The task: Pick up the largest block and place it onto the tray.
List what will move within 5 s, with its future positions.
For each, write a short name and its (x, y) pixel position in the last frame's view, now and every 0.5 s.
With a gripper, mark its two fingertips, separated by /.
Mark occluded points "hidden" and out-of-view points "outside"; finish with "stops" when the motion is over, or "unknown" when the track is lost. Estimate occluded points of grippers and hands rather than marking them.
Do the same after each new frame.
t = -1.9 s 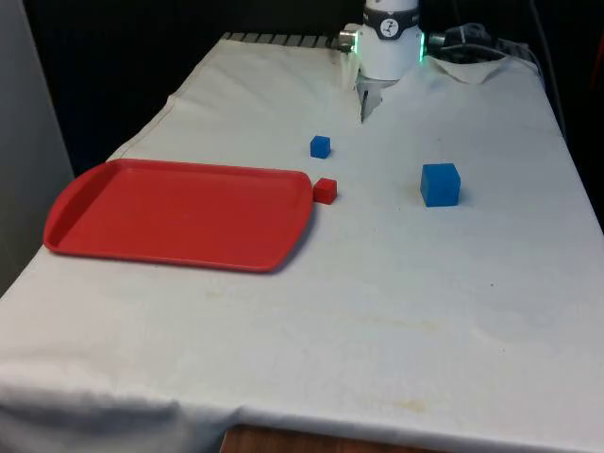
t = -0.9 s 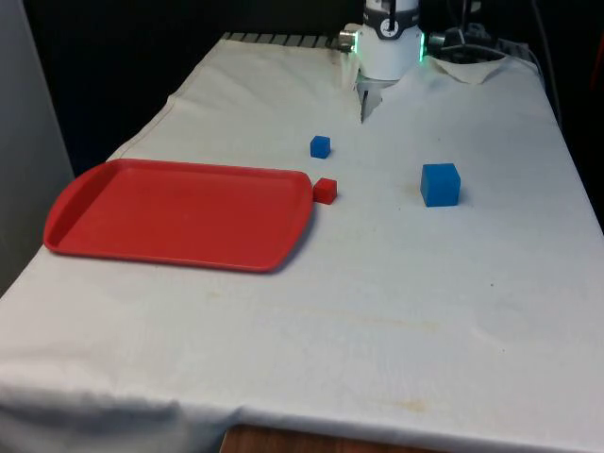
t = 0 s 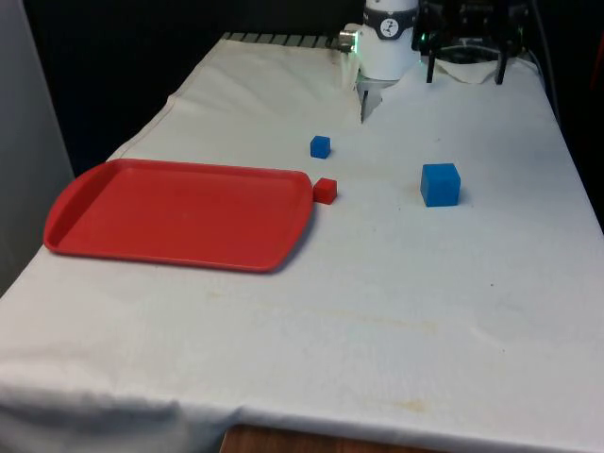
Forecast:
large blue block: (441, 185) (441, 185) (441, 185) (441, 185) (441, 185) (441, 183) (442, 175) (443, 167) (445, 147) (441, 125) (417, 121)
black robot gripper: (429, 81)/(498, 83) (416, 109)/(482, 111) (416, 129)/(480, 131) (417, 149)/(479, 150) (416, 164)/(477, 166) (414, 176)/(472, 178) (418, 173)/(468, 175) (421, 170)/(463, 172) (425, 153)/(465, 154) (420, 131)/(461, 132) (396, 128)/(438, 130)

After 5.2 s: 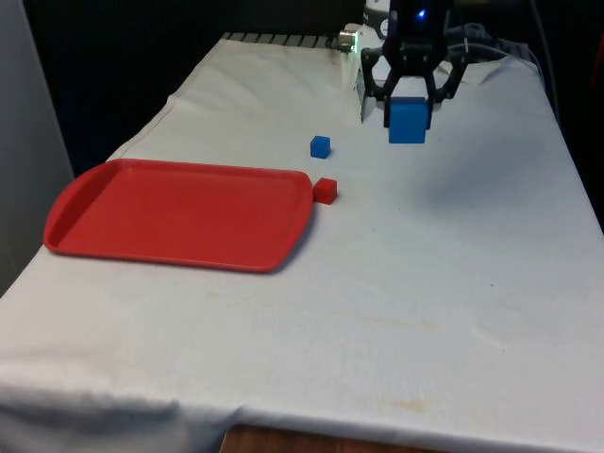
large blue block: (408, 120) (377, 119) (343, 121) (305, 132) (268, 143) (236, 160) (208, 184) (195, 200) stops
black robot gripper: (386, 126)/(428, 128) (356, 125)/(397, 127) (323, 126)/(363, 130) (285, 136)/(324, 142) (249, 146)/(287, 153) (218, 163)/(255, 172) (190, 184)/(227, 194) (175, 196)/(213, 207) (171, 193)/(218, 205) (164, 183)/(224, 195) (160, 165)/(222, 177)

